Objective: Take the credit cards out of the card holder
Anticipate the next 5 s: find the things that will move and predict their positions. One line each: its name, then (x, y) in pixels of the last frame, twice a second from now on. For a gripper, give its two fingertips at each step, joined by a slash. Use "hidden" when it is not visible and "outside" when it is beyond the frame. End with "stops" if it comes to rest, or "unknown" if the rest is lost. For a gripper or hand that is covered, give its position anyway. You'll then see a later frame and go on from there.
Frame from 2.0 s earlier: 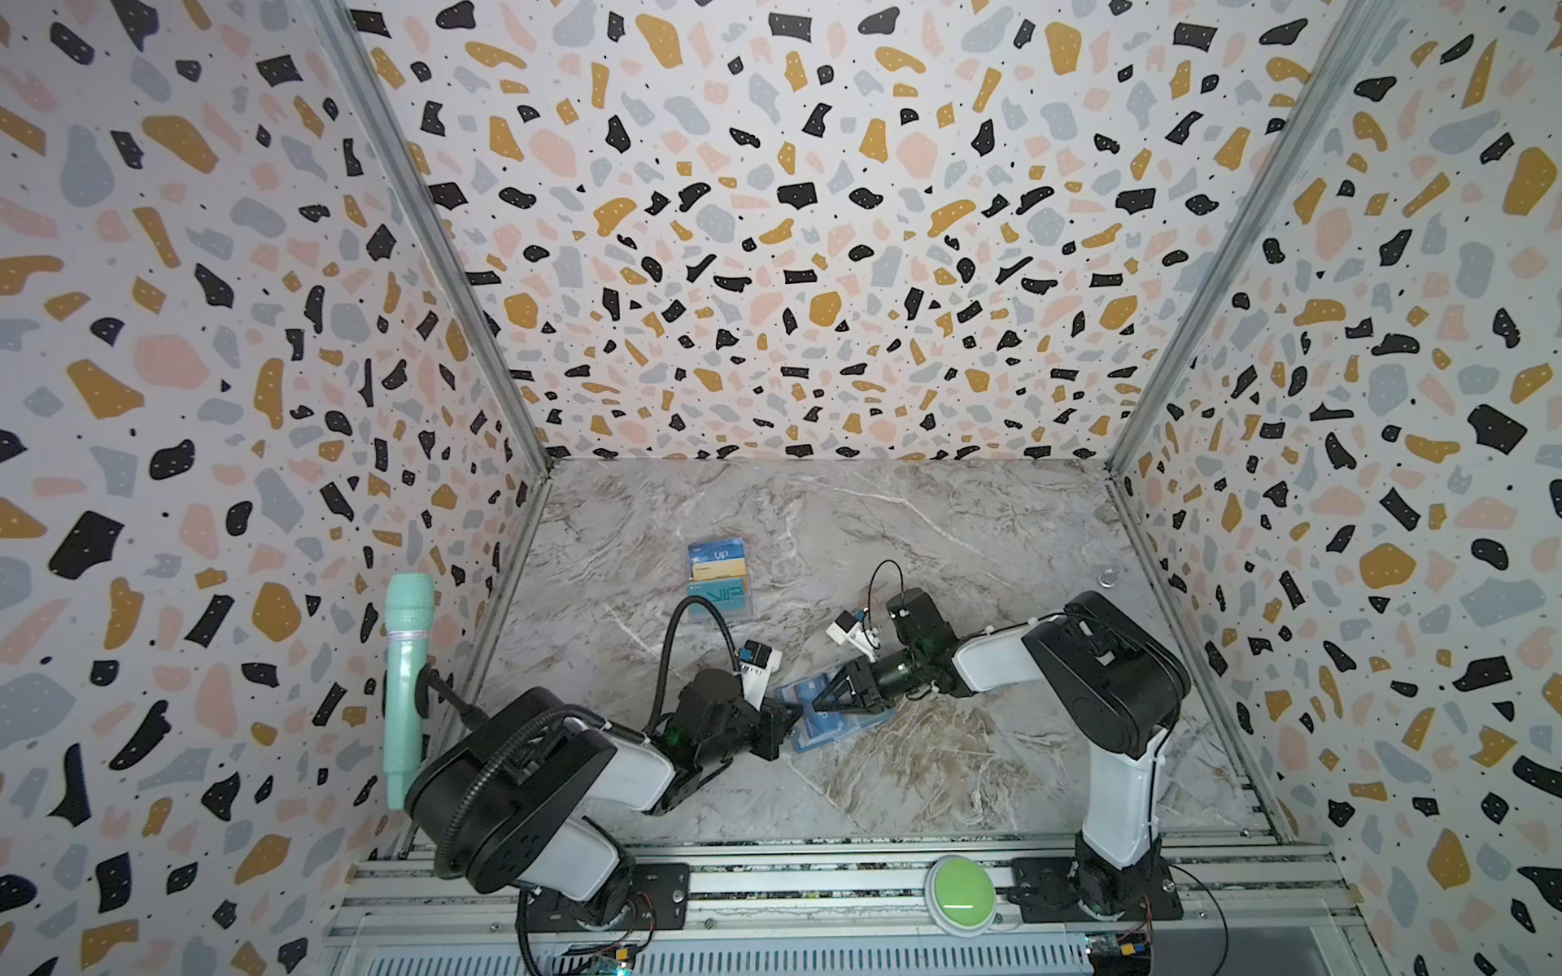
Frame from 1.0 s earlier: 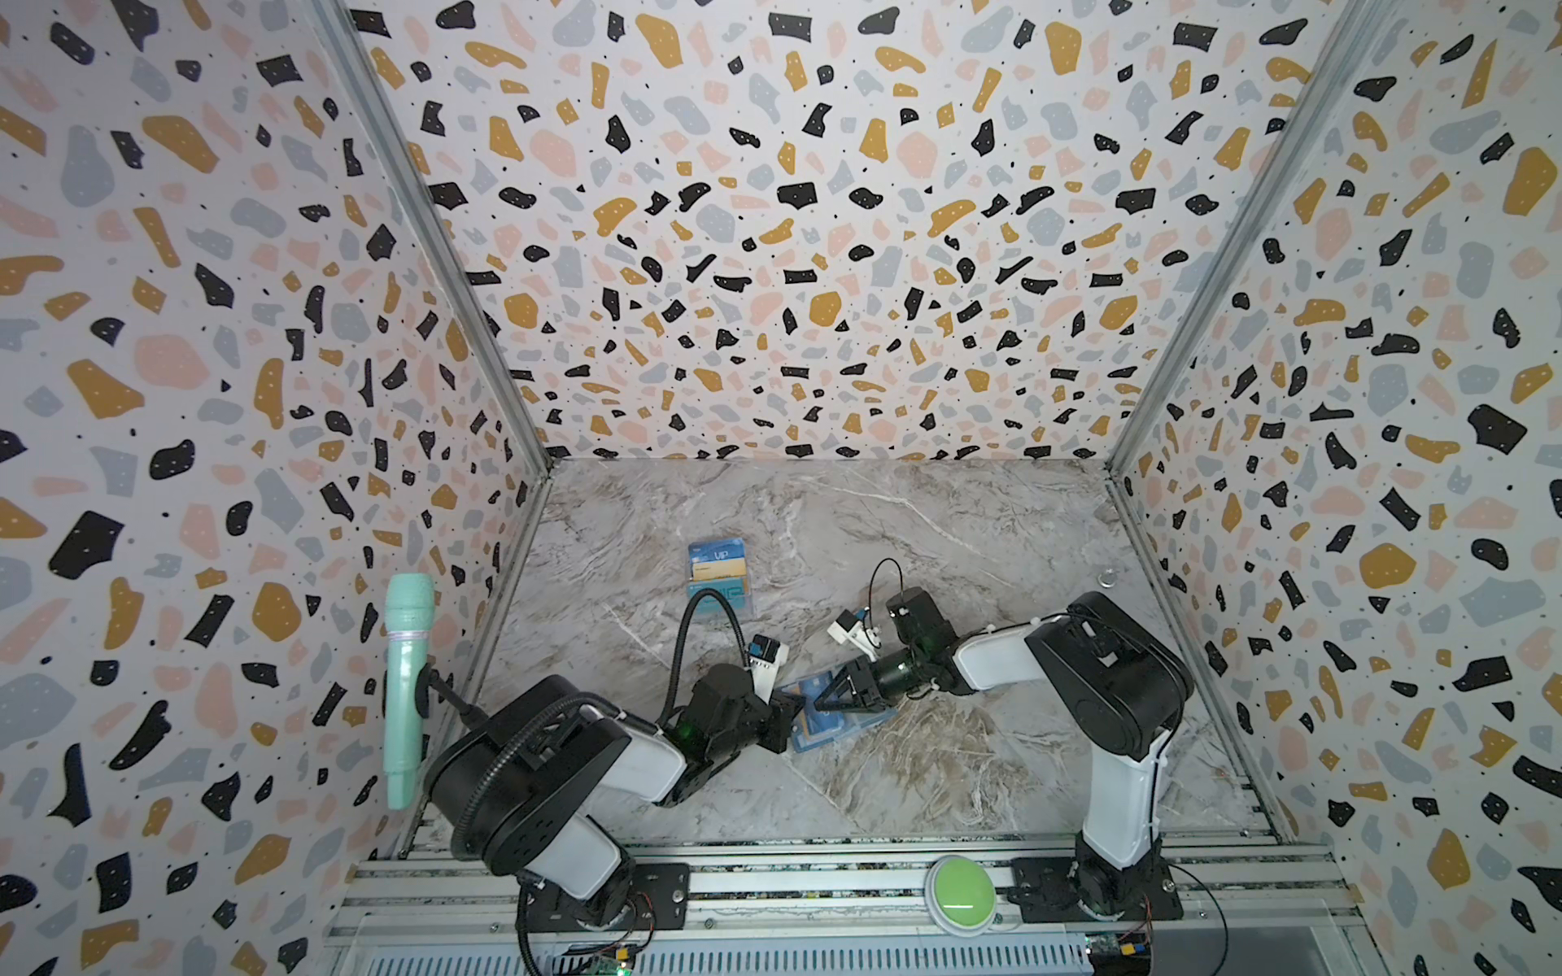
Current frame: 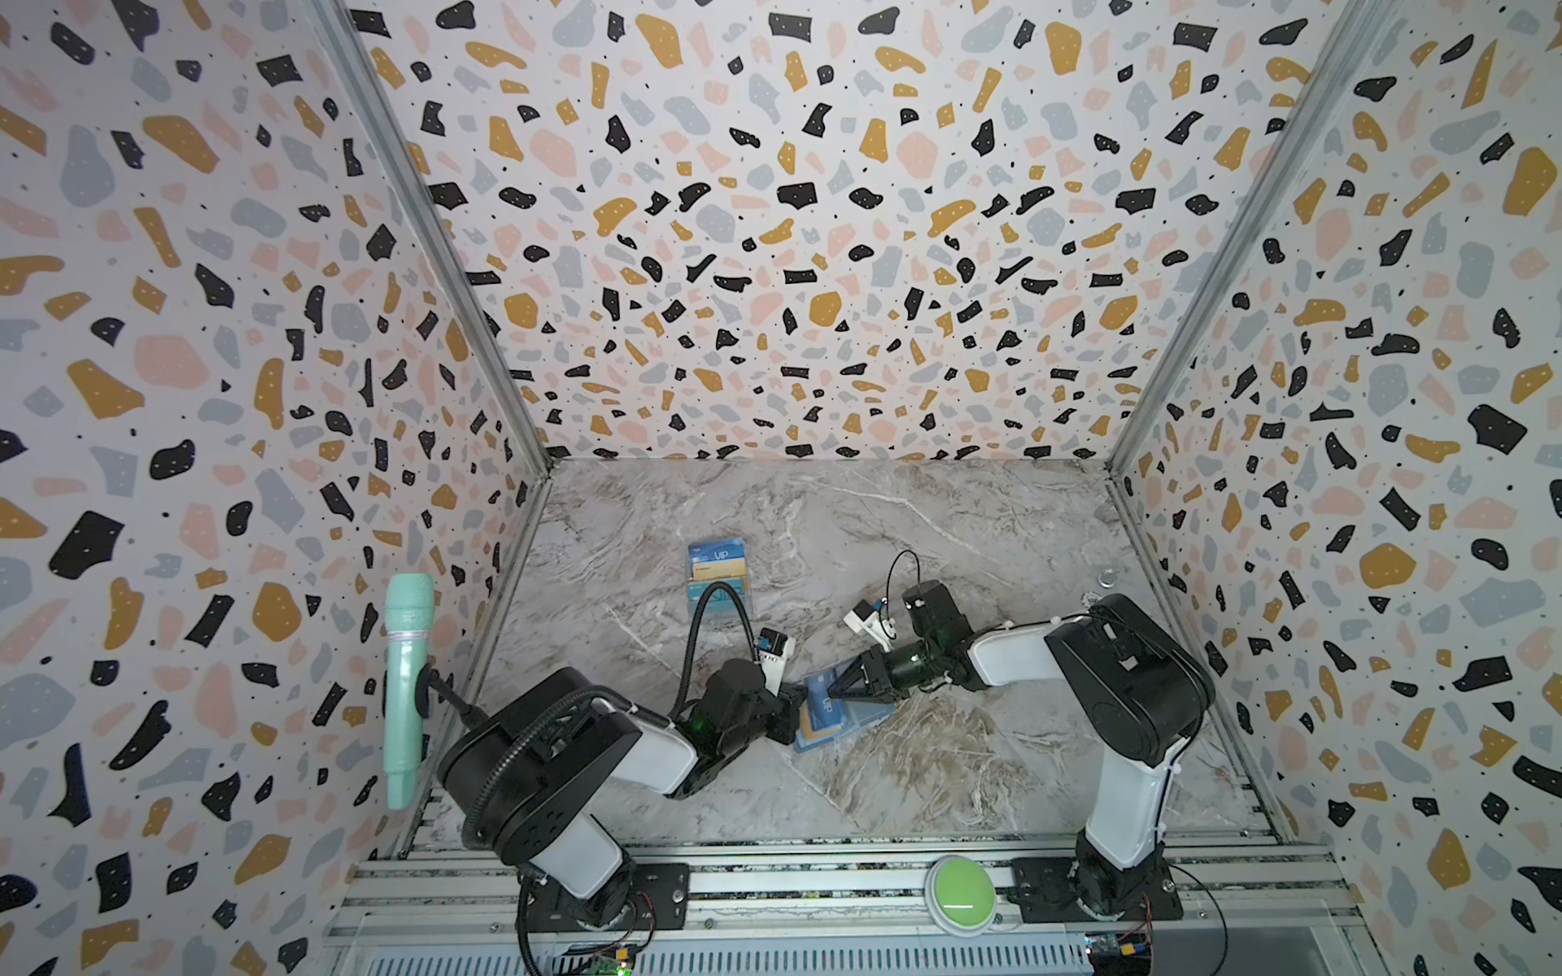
blue VIP credit card: (827, 703) (827, 703) (831, 701) (841, 694) (854, 680) (866, 661) (891, 627) (891, 612) (874, 636) (857, 659) (847, 676)
robot's left gripper: (805, 695)/(806, 695) (802, 697)/(802, 697) (801, 697)/(801, 698) (801, 698)/(801, 698) (799, 698)/(799, 698) (796, 698)/(797, 698) (776, 673)/(798, 680) (776, 623)/(814, 642) (802, 620)/(831, 650) (817, 640)/(837, 667) (843, 649)/(848, 657)
robot's right gripper: (829, 693)/(835, 696) (831, 693)/(833, 694) (837, 694)/(838, 694) (846, 687)/(847, 688) (863, 676)/(863, 676) (877, 652)/(878, 652) (901, 621)/(901, 621) (902, 608)/(903, 608) (868, 641)/(868, 640) (860, 661)/(860, 660) (856, 666)/(856, 665)

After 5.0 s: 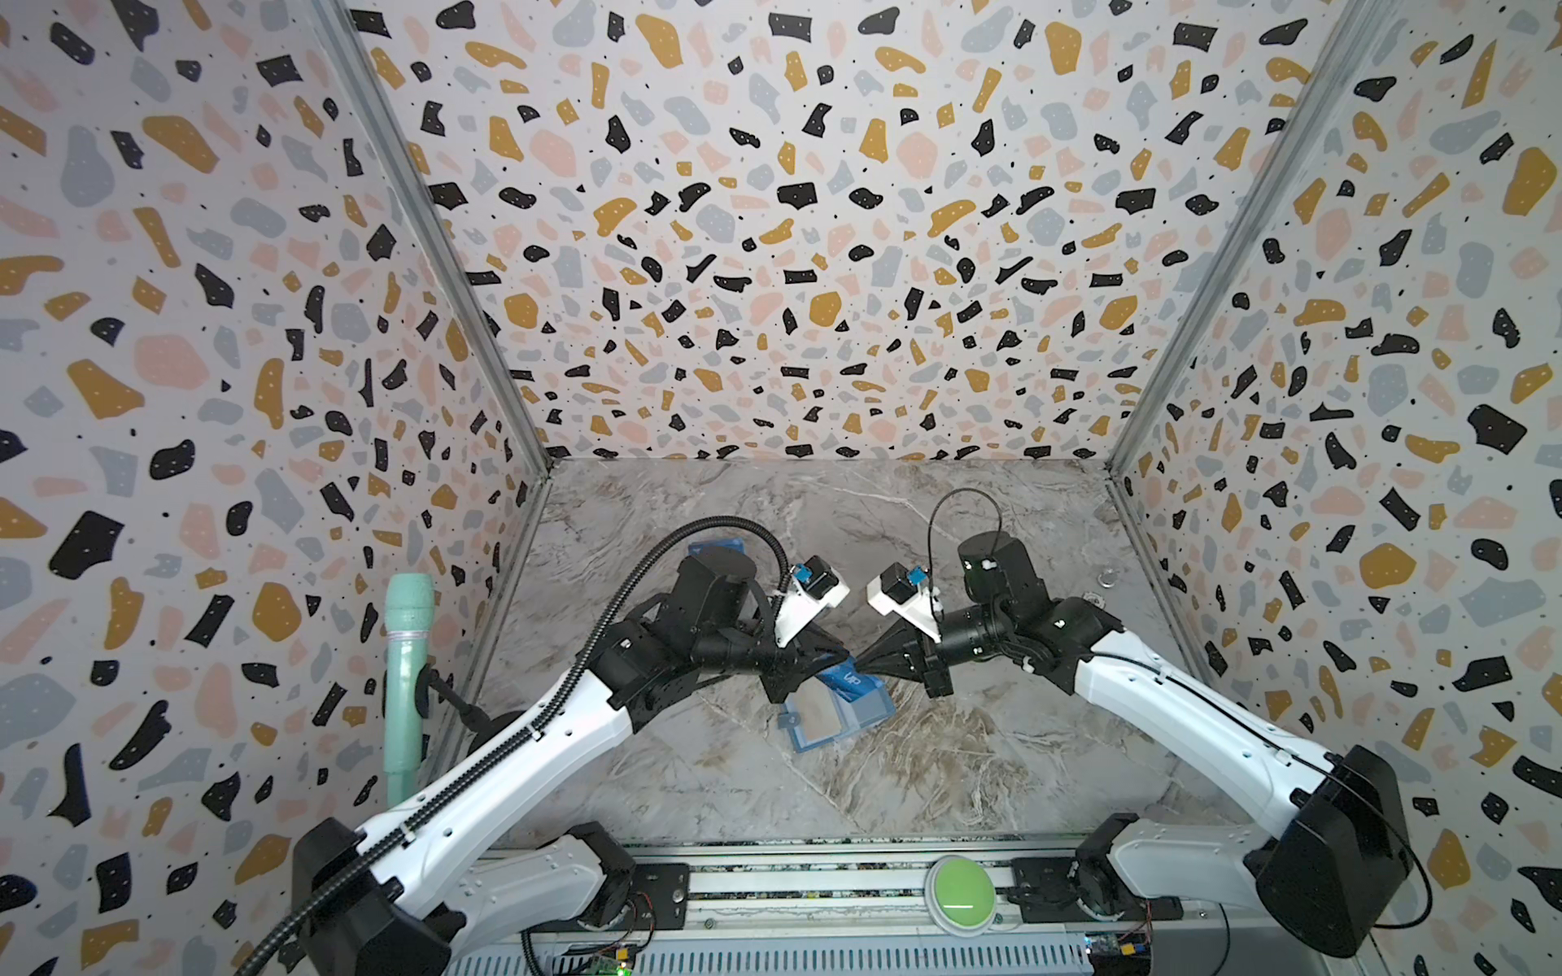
blue VIP credit card: (847, 676) (847, 673) (844, 671) (838, 621) (831, 581) (827, 582) (823, 583) (820, 585) (842, 609) (845, 646) (836, 662)
robot's left gripper: (843, 649)/(848, 657) (836, 648)/(840, 655) (838, 660)/(838, 660) (823, 630)/(824, 630) (811, 569)/(811, 570) (802, 564)/(802, 564) (798, 580)/(798, 580) (797, 581)/(801, 585) (779, 571)/(806, 593) (803, 620)/(817, 652) (815, 647)/(821, 669)
robot's right gripper: (856, 666)/(856, 665) (857, 662)/(857, 661) (857, 660)/(857, 659) (882, 647)/(889, 608) (883, 625)/(887, 603) (859, 603)/(855, 583) (847, 585)/(845, 576) (841, 588)/(841, 588) (867, 602)/(867, 601) (869, 648)/(869, 647) (855, 662)/(855, 661)

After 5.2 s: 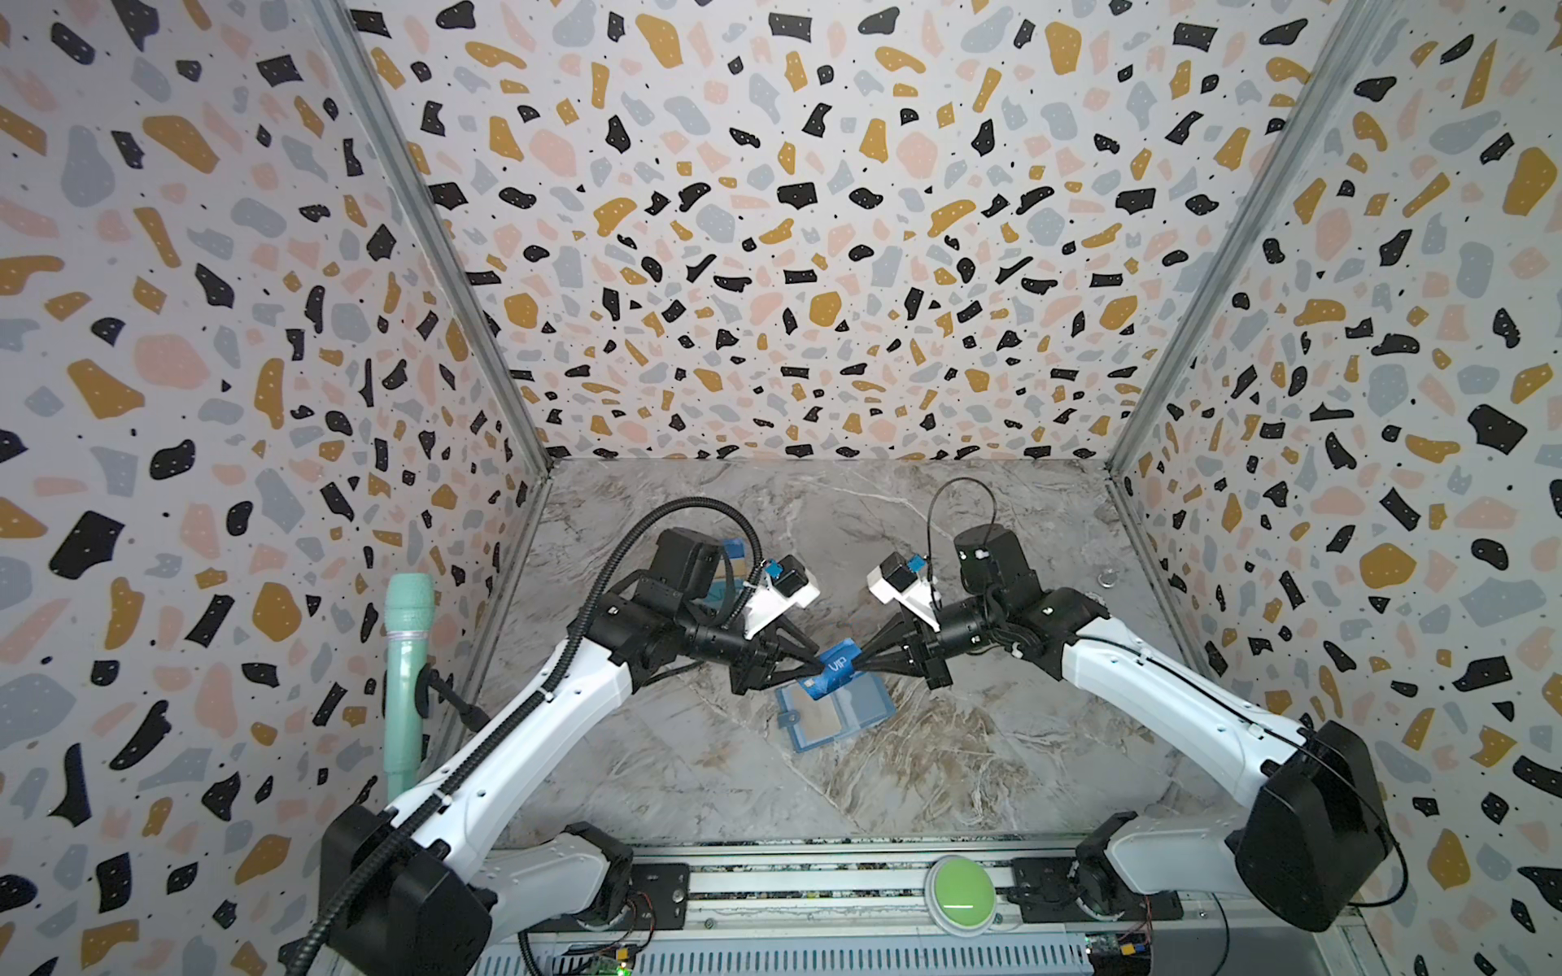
blue VIP credit card: (832, 666) (830, 666) (819, 653) (804, 632) (755, 567) (726, 542) stops
robot's left gripper: (818, 652)/(822, 669) (821, 663)/(823, 671) (822, 666)/(823, 667) (798, 633)/(798, 634) (748, 561)/(748, 562) (722, 551)/(722, 551) (711, 540)/(711, 541) (712, 546)/(712, 547) stops
robot's right gripper: (853, 665)/(853, 664) (850, 664)/(850, 663) (850, 664)/(849, 660) (883, 628)/(903, 589) (909, 604)/(948, 574) stops

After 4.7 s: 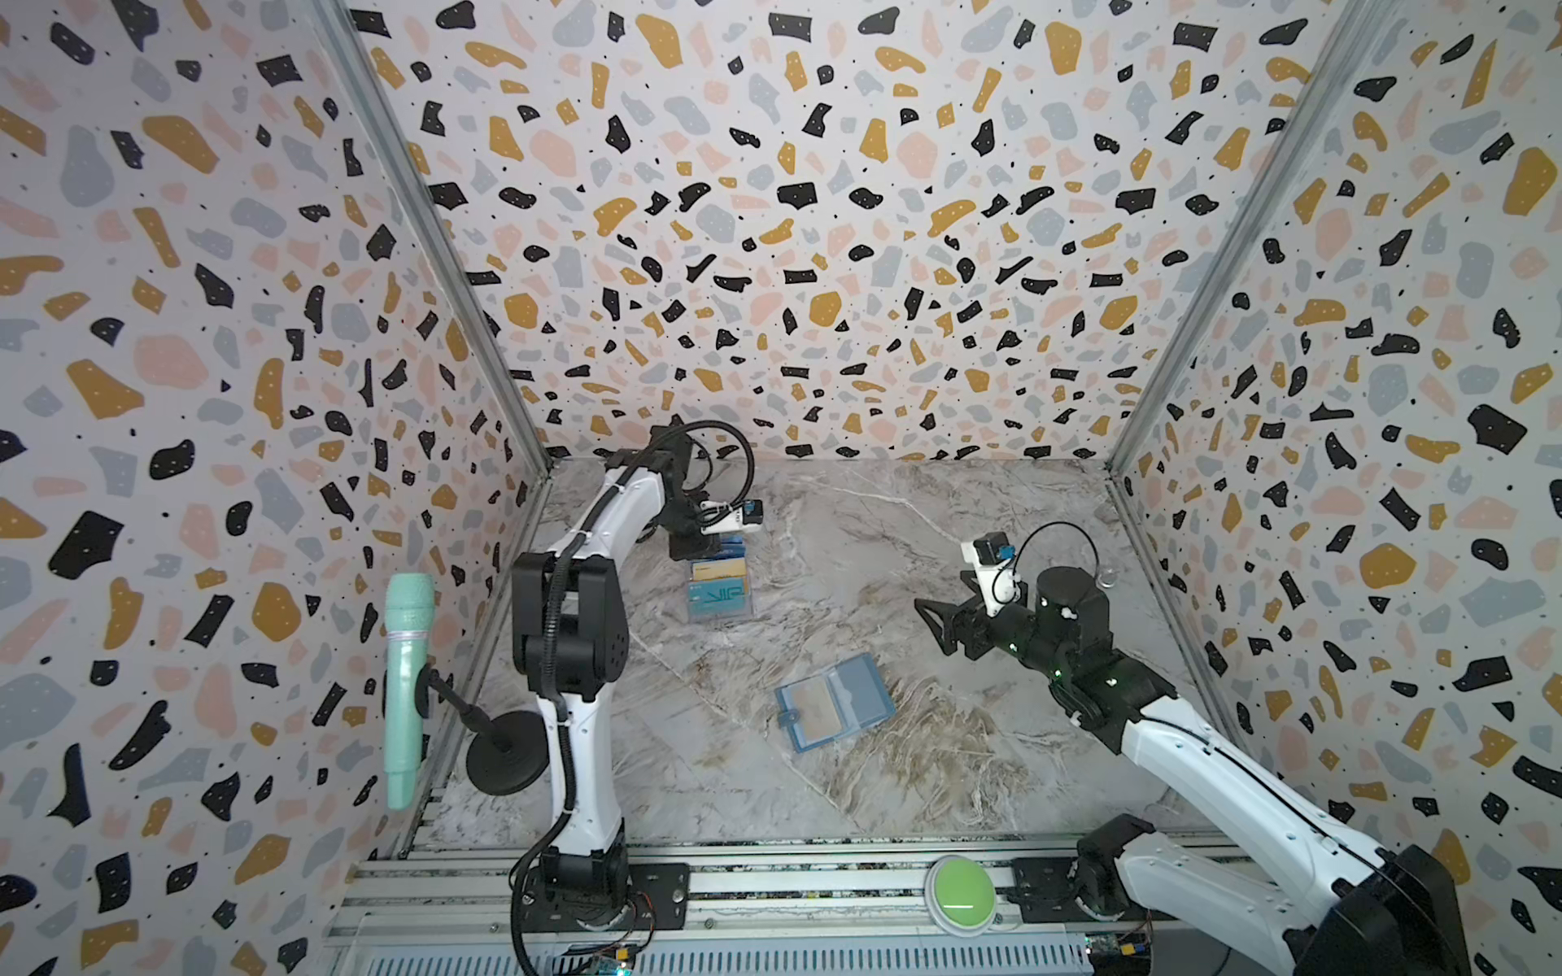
robot's left gripper: (720, 549)/(720, 549) (719, 549)/(720, 555) (715, 543)/(719, 561) (715, 523)/(721, 544) (693, 462)/(722, 497) (668, 482)/(712, 508) (722, 605)/(763, 616) (773, 665)/(817, 676) (793, 682)/(830, 693) (767, 709)/(796, 717) (758, 726)/(775, 730)
robot's right gripper: (917, 602)/(959, 577) (917, 602)/(959, 576) (917, 602)/(959, 576) (917, 604)/(959, 578) (909, 613)/(950, 591) (906, 614)/(947, 594) stops

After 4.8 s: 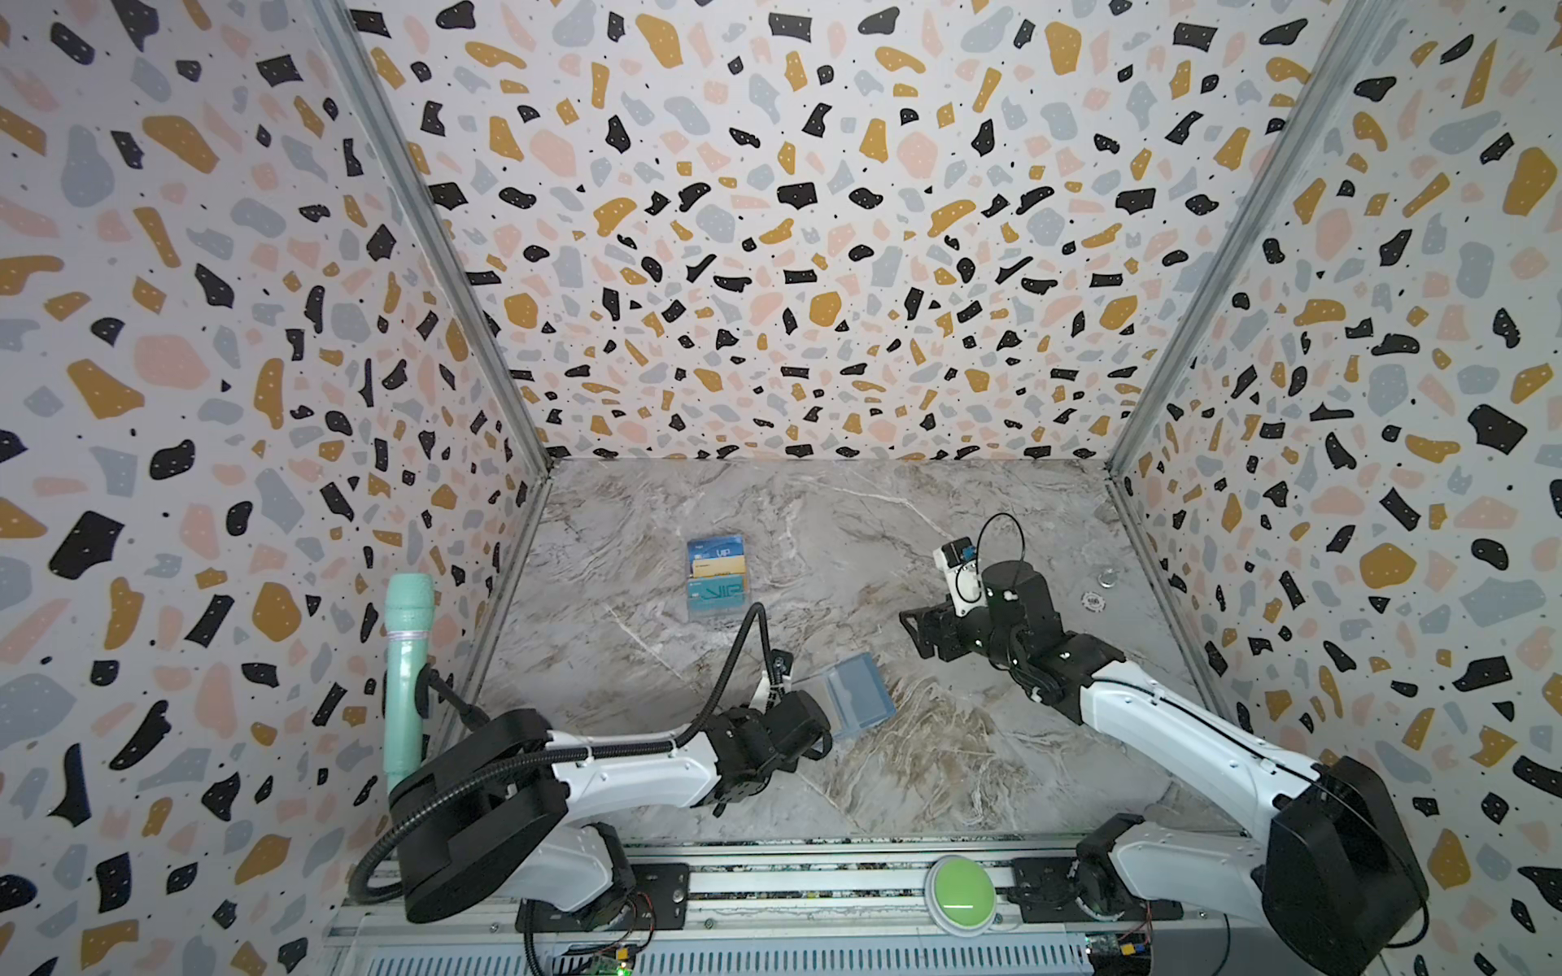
robot's left gripper: (762, 714)/(785, 720) (754, 725)/(769, 727) (751, 710)/(766, 711) (770, 695)/(786, 697) (798, 706)/(804, 707) (781, 706)/(785, 707) stops
robot's right gripper: (901, 617)/(944, 601) (889, 632)/(929, 614) (842, 672)/(873, 652) (835, 670)/(865, 653) (849, 653)/(879, 641) (843, 663)/(871, 649) (808, 691)/(848, 666) (799, 706)/(839, 679) (790, 712)/(830, 683) (799, 706)/(835, 679) (826, 701)/(856, 679)

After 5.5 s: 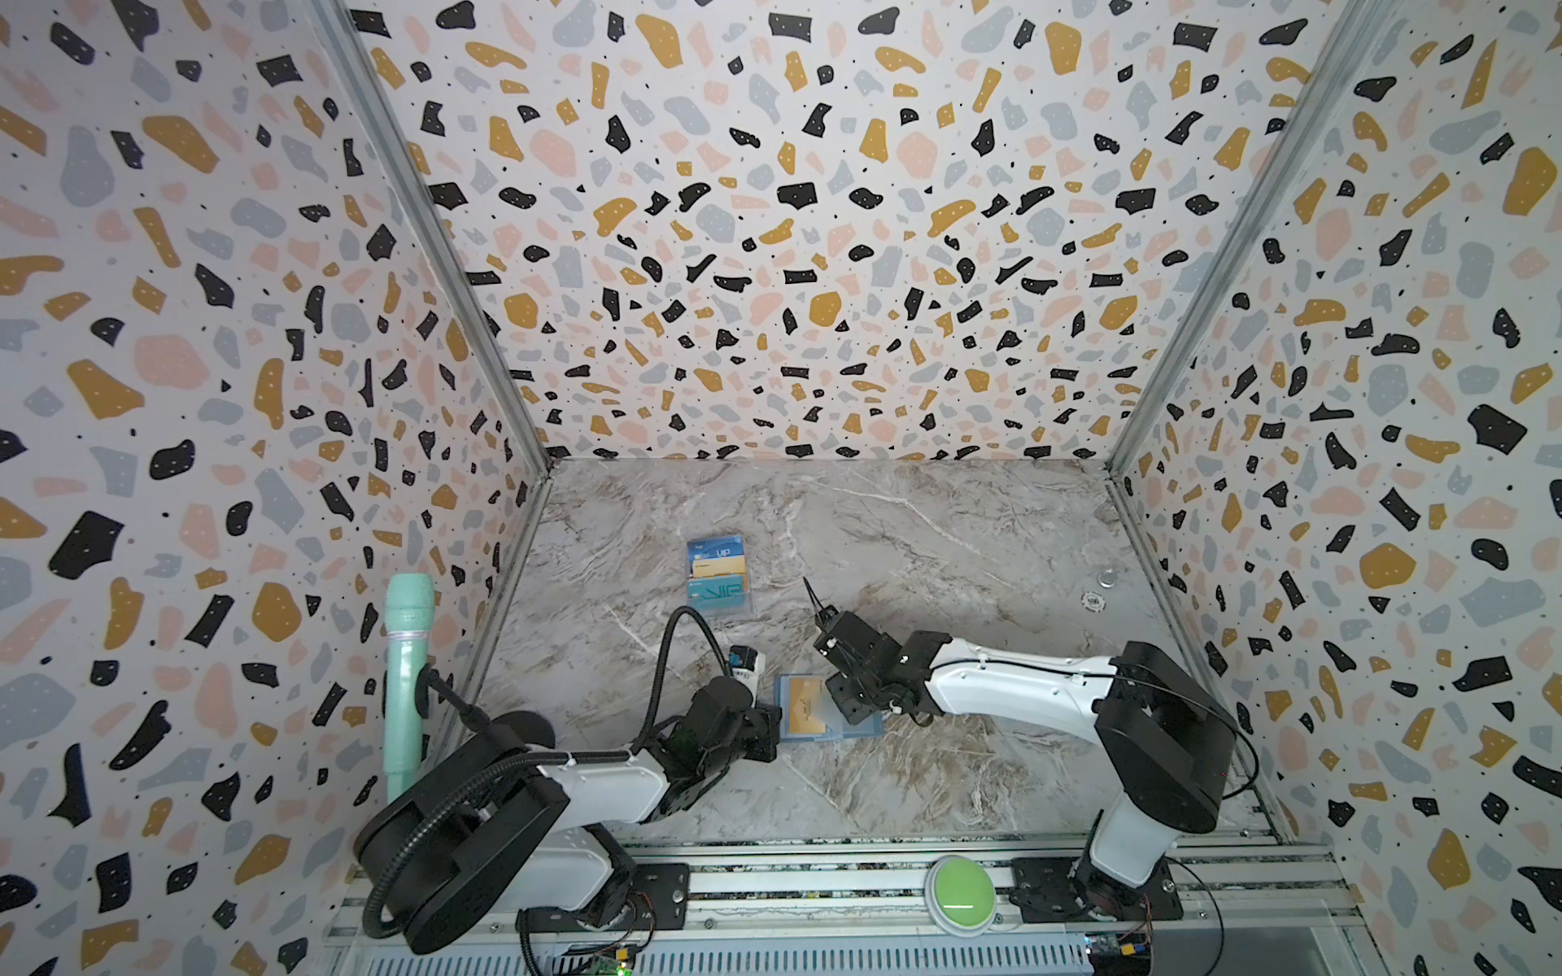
robot's right gripper: (840, 691)/(866, 674) (846, 693)/(875, 673) (791, 722)/(826, 694) (784, 726)/(822, 695) (791, 720)/(824, 694) (827, 707)/(853, 688) (847, 698)/(865, 686) (873, 688)/(892, 677) (806, 694)/(829, 683) (811, 706)/(829, 701) (808, 706)/(824, 704)

